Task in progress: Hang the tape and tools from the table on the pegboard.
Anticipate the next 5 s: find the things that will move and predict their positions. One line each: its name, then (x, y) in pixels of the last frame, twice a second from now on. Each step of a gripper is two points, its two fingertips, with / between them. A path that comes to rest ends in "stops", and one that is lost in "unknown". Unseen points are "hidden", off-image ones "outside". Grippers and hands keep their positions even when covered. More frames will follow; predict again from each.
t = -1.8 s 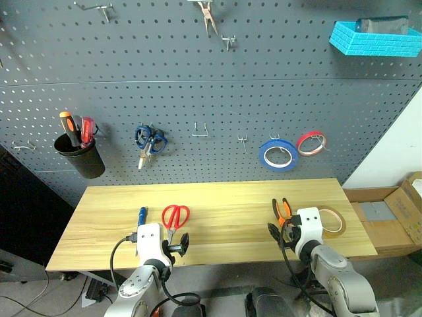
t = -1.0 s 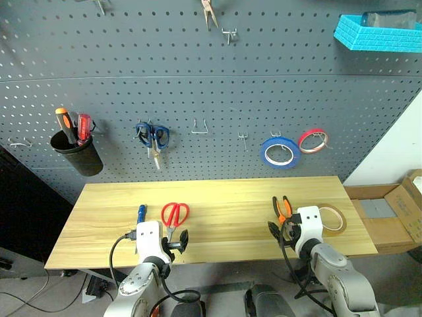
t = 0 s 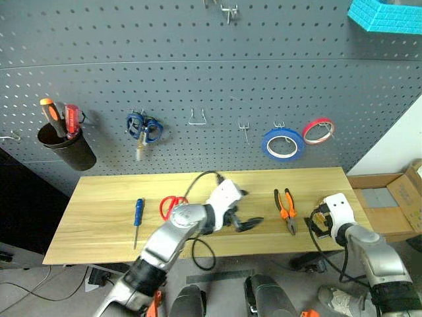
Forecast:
yellow tape roll: (331, 211) (328, 200) (325, 195) (318, 188) (281, 167) (246, 148) (240, 144) (247, 149) (242, 148) (238, 144) (239, 138)
orange and black pliers: (287, 211) (286, 201) (287, 199) (285, 201) (282, 208) (283, 215) (284, 217) (282, 216) (282, 216) (281, 213) (283, 208)
red-handled scissors: (171, 217) (166, 211) (167, 208) (165, 213) hidden (175, 223) (175, 223) (173, 224) (173, 224) (172, 223) (171, 219)
blue screwdriver: (138, 221) (131, 216) (130, 214) (131, 220) (131, 227) hidden hidden hidden hidden (138, 227) (138, 224)
left gripper: (248, 192)/(263, 219) (271, 192)/(281, 222) (271, 190)/(279, 220) (250, 184)/(264, 211) (212, 185)/(234, 205) (196, 171)/(222, 187) (199, 160)/(225, 175) (201, 160)/(226, 175) (201, 160)/(226, 176) (204, 189)/(226, 208) (212, 219)/(227, 245)
right gripper: (305, 219)/(324, 206) (304, 203)/(323, 193) (308, 198)/(319, 191) (300, 199)/(307, 193) (264, 185)/(270, 178) (233, 167)/(238, 160) (228, 162)/(232, 155) (235, 165)/(240, 158) (233, 166)/(247, 153) (244, 194)/(264, 179) (264, 203)/(281, 191)

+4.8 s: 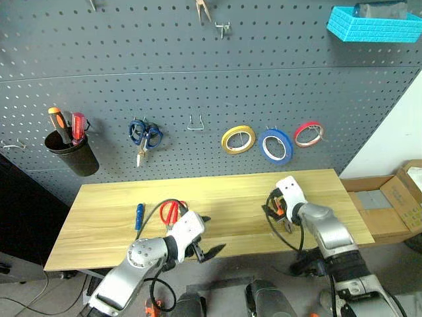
yellow tape roll: (238, 139) (240, 136) (241, 132) (243, 129) (244, 128) (249, 131) (248, 130) (248, 129) (248, 129) (248, 128) (245, 128)
orange and black pliers: (282, 209) (284, 207) (285, 204) (281, 200) (253, 176) (214, 95) (208, 87) (203, 78) (198, 94) (198, 96) (195, 97)
red-handled scissors: (171, 220) (171, 218) (170, 215) (170, 213) (171, 211) (175, 209) (174, 210) (173, 210) stops
left gripper: (211, 219)/(226, 244) (214, 219)/(228, 246) (217, 220)/(230, 248) (219, 219)/(233, 248) (207, 208)/(230, 229) (160, 166)/(193, 172) (163, 155)/(195, 162) (166, 144)/(197, 152) (167, 140)/(196, 148) (160, 157)/(191, 161) (153, 188)/(184, 190)
right gripper: (262, 206)/(280, 193) (266, 198)/(283, 189) (271, 191)/(285, 185) (269, 185)/(283, 181) (240, 172)/(257, 160) (198, 86)/(226, 75) (192, 78)/(221, 67) (186, 70)/(217, 59) (187, 95)/(212, 81) (207, 119)/(233, 102) (219, 163)/(242, 140)

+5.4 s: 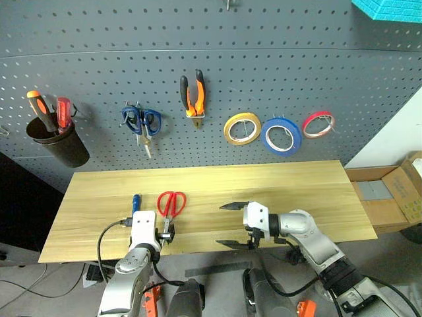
yellow tape roll: (242, 129) (246, 128) (246, 128) (246, 128) (246, 131) (247, 135) (247, 137) (247, 137) (246, 135) (249, 125) (249, 123)
orange and black pliers: (194, 99) (198, 98) (198, 98) (198, 98) (200, 102) (202, 107) (204, 109) (203, 110) (201, 106) (199, 94) (198, 90)
red-handled scissors: (169, 211) (172, 210) (173, 209) (174, 209) (165, 182) (155, 156) (151, 140) (146, 137) (147, 135) (143, 128) (137, 125)
left gripper: (146, 223)/(173, 225) (156, 221)/(179, 223) (163, 221)/(170, 221) (164, 221)/(169, 221) (156, 197)/(162, 198) (149, 174)/(155, 175) (146, 162)/(156, 163) (141, 167)/(172, 169) (122, 204)/(152, 205) (125, 205)/(153, 205) (133, 199)/(145, 199)
right gripper: (216, 241)/(219, 208) (211, 240)/(214, 206) (210, 237)/(214, 204) (216, 220)/(224, 188) (214, 203)/(225, 172) (211, 185)/(226, 157) (210, 176)/(227, 148) (212, 179)/(228, 151) (185, 216)/(192, 180) (166, 230)/(170, 190) (169, 227)/(174, 189)

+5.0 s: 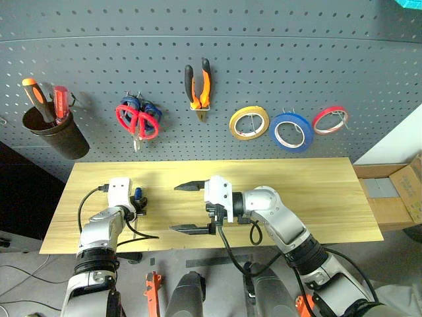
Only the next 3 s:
yellow tape roll: (249, 123) (249, 122) (254, 131) stops
orange and black pliers: (198, 90) (197, 89) (209, 100) stops
red-handled scissors: (137, 125) (133, 127) (151, 131) (154, 131) stops
blue screwdriver: (136, 209) (142, 209) (69, 108) (44, 73) (53, 91) (62, 110) (70, 116)
left gripper: (133, 199)/(145, 199) (141, 201)/(148, 201) (66, 109)/(76, 111) (38, 61)/(50, 62) (37, 76)/(61, 76) (37, 92)/(71, 91) (40, 104)/(82, 102)
right gripper: (169, 227)/(174, 189) (177, 213)/(183, 177) (166, 155)/(193, 128) (162, 150)/(185, 125) (168, 153)/(190, 127) (173, 157)/(195, 130) (184, 167)/(204, 138)

